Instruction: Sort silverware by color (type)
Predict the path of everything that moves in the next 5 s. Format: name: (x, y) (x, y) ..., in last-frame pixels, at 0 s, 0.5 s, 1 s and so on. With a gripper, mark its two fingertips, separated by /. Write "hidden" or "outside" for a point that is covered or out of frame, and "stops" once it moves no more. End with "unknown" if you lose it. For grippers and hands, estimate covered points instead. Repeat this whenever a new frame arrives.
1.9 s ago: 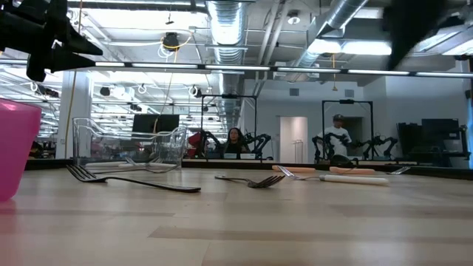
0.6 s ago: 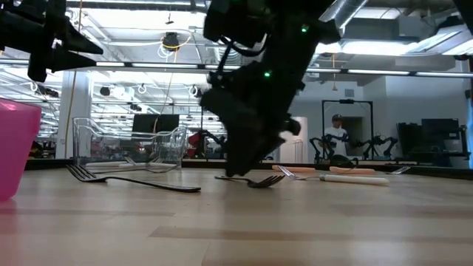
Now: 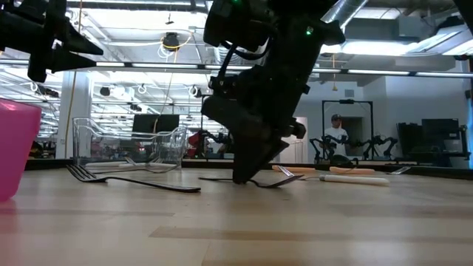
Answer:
black metal fork: (251, 180) (251, 180) (226, 156) (182, 113) (137, 69) (100, 14) hidden hidden hidden hidden hidden
robot's right gripper: (243, 188)/(249, 187) (245, 186)/(245, 186) (220, 153)/(220, 153) (174, 112)/(175, 112) (134, 70)/(135, 70) outside outside outside outside outside outside

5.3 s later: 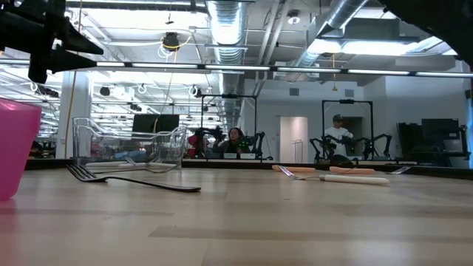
robot's right gripper: outside outside outside outside outside outside outside outside outside outside (307, 37)/(310, 40)

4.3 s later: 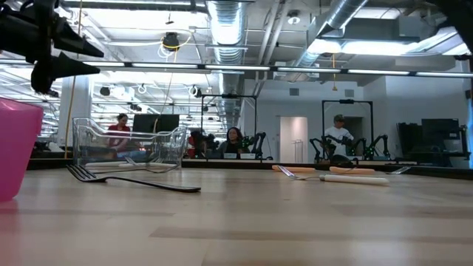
robot's right gripper: outside (297, 15)/(297, 17) (320, 81)/(322, 83) (314, 130)/(316, 131) (314, 155)/(318, 154) (295, 145)/(303, 145) (280, 158)/(289, 158) (202, 111)/(212, 113) (281, 106)/(286, 103) (330, 123)/(331, 121) (346, 156)/(344, 154)

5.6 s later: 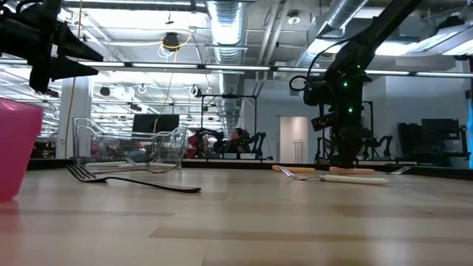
peach-handled fork: (309, 169) (309, 169) (309, 169) (309, 169) (309, 169) (309, 169) (309, 169) (307, 169) (297, 170) (289, 171) (289, 171)
peach-handled fork: (368, 171) (368, 171) (368, 171) (368, 171) (368, 171) (368, 171) (368, 171) (359, 170) (341, 171) (327, 171) (327, 171)
robot's right gripper: (347, 169)/(344, 166) (345, 169)/(342, 166) (350, 166)/(346, 163) (360, 154)/(360, 154) (342, 153)/(342, 153) (349, 160)/(349, 160) (343, 163)/(343, 163) (335, 167)/(335, 167) (273, 142)/(274, 142) (290, 134)/(296, 134) (299, 129)/(302, 129)

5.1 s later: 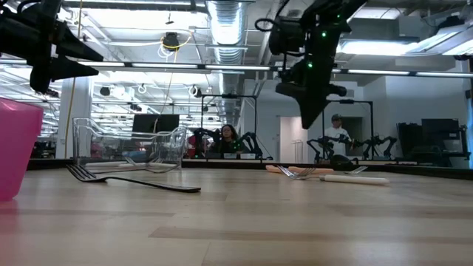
peach-handled fork: (289, 171) (289, 171) (289, 171) (289, 171) (289, 171) (289, 171) (289, 171) (285, 171) (274, 171) (264, 171) (258, 171)
peach-handled fork: (327, 171) (327, 171) (327, 171) (327, 171) (327, 171) (327, 171) (327, 171) (324, 171) (318, 171) (312, 171) (309, 171)
white-handled fork: (336, 178) (336, 178) (336, 178) (336, 178) (336, 178) (336, 178) (336, 178) (334, 178) (331, 178) (327, 177) (325, 177)
robot's right gripper: (305, 129)/(305, 129) (326, 126)/(326, 126) (320, 135)/(315, 134) (309, 144)/(304, 142) (323, 148)/(325, 148) (322, 149)/(322, 149) (314, 159)/(314, 159) (315, 161)/(315, 161) (296, 173)/(296, 173) (261, 137)/(261, 137) (290, 148)/(290, 148)

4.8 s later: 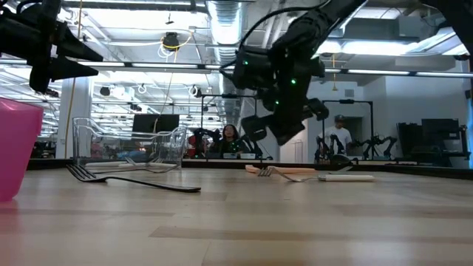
peach-handled fork: (258, 171) (258, 171) (258, 171) (258, 171) (258, 171) (232, 171) (216, 171) stops
peach-handled fork: (309, 171) (309, 171) (306, 171) (303, 171) (301, 171) (282, 171) (271, 171) stops
robot's right gripper: (279, 144)/(280, 144) (292, 154)/(293, 154) (286, 170)/(286, 170) (271, 151)/(272, 151) (278, 167)/(278, 167) (246, 166)/(247, 166) (237, 93)/(243, 94) (254, 79)/(258, 81) (263, 137)/(259, 135) (265, 167)/(261, 163) (268, 178)/(264, 174)

